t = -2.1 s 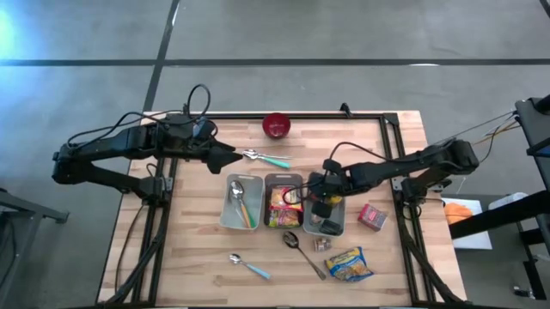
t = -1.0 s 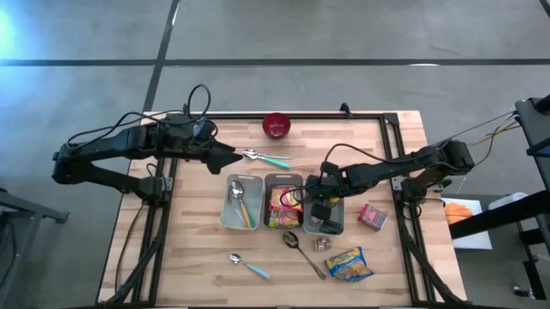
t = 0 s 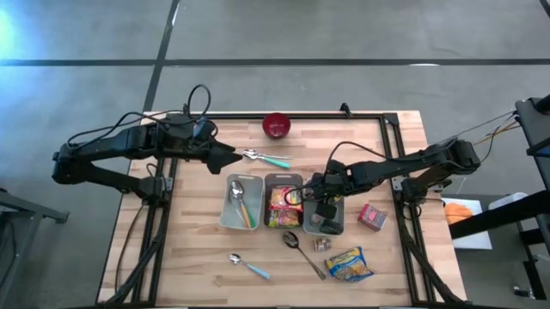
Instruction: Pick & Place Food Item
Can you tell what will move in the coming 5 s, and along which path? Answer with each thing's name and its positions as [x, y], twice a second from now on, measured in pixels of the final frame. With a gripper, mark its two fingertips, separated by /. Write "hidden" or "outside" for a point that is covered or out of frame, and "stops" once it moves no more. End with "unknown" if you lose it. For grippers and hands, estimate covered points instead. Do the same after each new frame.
robot's right gripper: [317, 196]/[319, 186] [322, 191]/[326, 181] [343, 191]/[348, 182] [353, 193]/[360, 185] [354, 192]/[361, 184] [354, 194]/[362, 186] [353, 205]/[365, 189] [369, 216]/[382, 199] [370, 221]/[380, 202] [368, 223]/[378, 205] [369, 225]/[377, 211]

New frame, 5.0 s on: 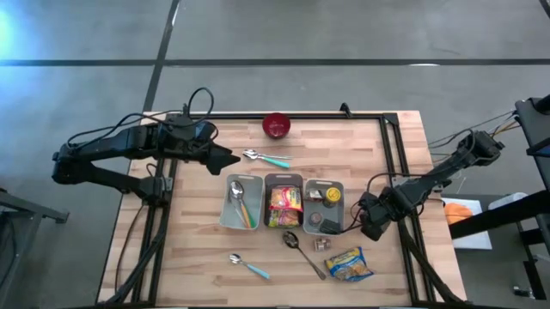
pink-lidded container: hidden hidden hidden [343, 203] [316, 166] [300, 139] [282, 143] [279, 146] [279, 150] [279, 158] [279, 168]
robot's left gripper: [232, 152]/[240, 159] [232, 152]/[240, 159] [244, 155]/[252, 160] [261, 161]/[268, 165] [280, 155]/[284, 167] [277, 140]/[285, 154] [280, 144]/[286, 159] [282, 146]/[286, 158] [283, 155]/[285, 166] [269, 178]/[267, 185] [272, 182]/[271, 188]
robot's right gripper: [369, 225]/[377, 211] [364, 229]/[372, 215] [354, 226]/[362, 211] [340, 214]/[349, 199] [309, 166]/[323, 153] [287, 138]/[303, 127] [272, 143]/[288, 129] [268, 145]/[283, 131] [265, 154]/[280, 134] [286, 174]/[291, 151] [287, 171]/[291, 155]

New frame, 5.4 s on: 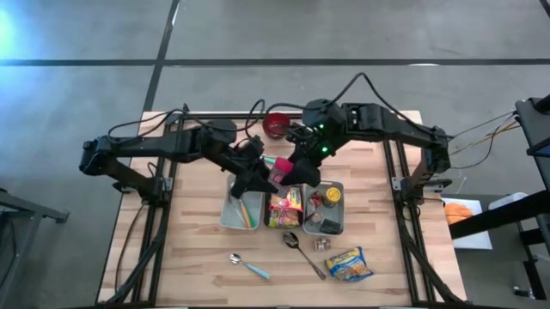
pink-lidded container: [278, 175] [283, 183] [282, 179] [283, 178] [296, 187] [313, 200] [323, 207] hidden hidden hidden hidden
robot's left gripper: [278, 182]/[276, 190] [279, 187]/[277, 195] [280, 183]/[278, 191] [280, 176]/[278, 191] [257, 168]/[259, 179] [237, 145]/[241, 154] stops
robot's right gripper: [281, 183]/[284, 168] [285, 185]/[288, 169] [284, 181]/[286, 172] [284, 180]/[285, 171] [306, 190]/[309, 179] [327, 207]/[331, 197] [330, 209]/[335, 199] [329, 211]/[335, 201] [327, 210]/[333, 201] stops

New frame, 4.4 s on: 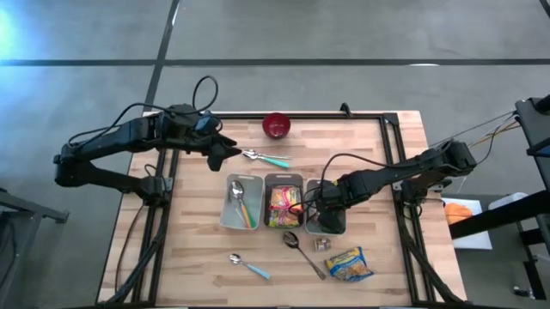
blue and yellow snack bag: [349, 265] [349, 265] [349, 265] [349, 265] [349, 265] [349, 265] [349, 265] [349, 265] [348, 266] [348, 267] [333, 234]
robot's right gripper: [327, 211]/[332, 202] [326, 213]/[333, 201] [324, 215]/[333, 200] [319, 221]/[327, 206] [322, 213]/[327, 204] [330, 217]/[331, 214] [342, 256]/[347, 244] [348, 293]/[348, 277] [346, 285]/[345, 272] [347, 276]/[347, 276] [341, 252]/[341, 252]

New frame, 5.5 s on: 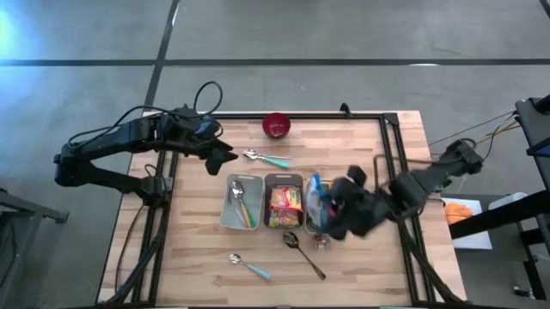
blue and yellow snack bag: [317, 202] [296, 188] [282, 191] [282, 189] [281, 187] stops
robot's left gripper: [233, 149]/[237, 157] [228, 146]/[231, 155] [226, 148]/[230, 157] [224, 150]/[228, 159] [224, 150]/[228, 159] [224, 150]/[228, 159] [223, 150]/[227, 159] [223, 151]/[227, 159] [222, 151]/[227, 160] [224, 158]/[228, 167] [237, 204]/[234, 217]
robot's right gripper: [321, 199]/[321, 199] [298, 181]/[298, 181] [285, 193]/[285, 193] [281, 183]/[281, 183] [285, 184]/[285, 184] [286, 188]/[286, 187] [291, 193]/[291, 193] [288, 190]/[288, 190] [288, 192]/[288, 182] [293, 187]/[296, 176] [303, 186]/[310, 176]

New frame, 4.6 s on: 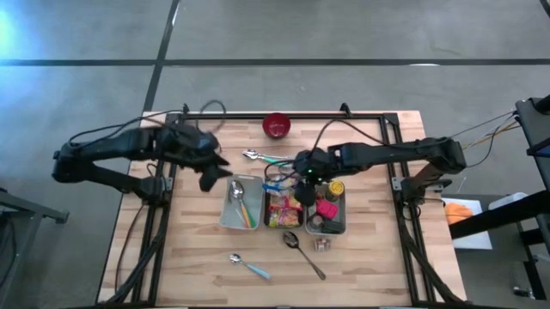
robot's left gripper: [229, 165]/[232, 175] [237, 211]/[234, 225] [244, 236]/[237, 249] [248, 253]/[241, 265] [248, 264]/[242, 271] [254, 260]/[245, 273] [252, 261]/[246, 270] [249, 263]/[245, 269] [247, 265]/[246, 265] [247, 262]/[247, 262] [244, 254]/[243, 256]
robot's right gripper: [295, 187]/[300, 176] [305, 187]/[312, 178] [309, 202]/[317, 193] [315, 215]/[323, 206] [316, 215]/[324, 206] [316, 217]/[324, 207] stops

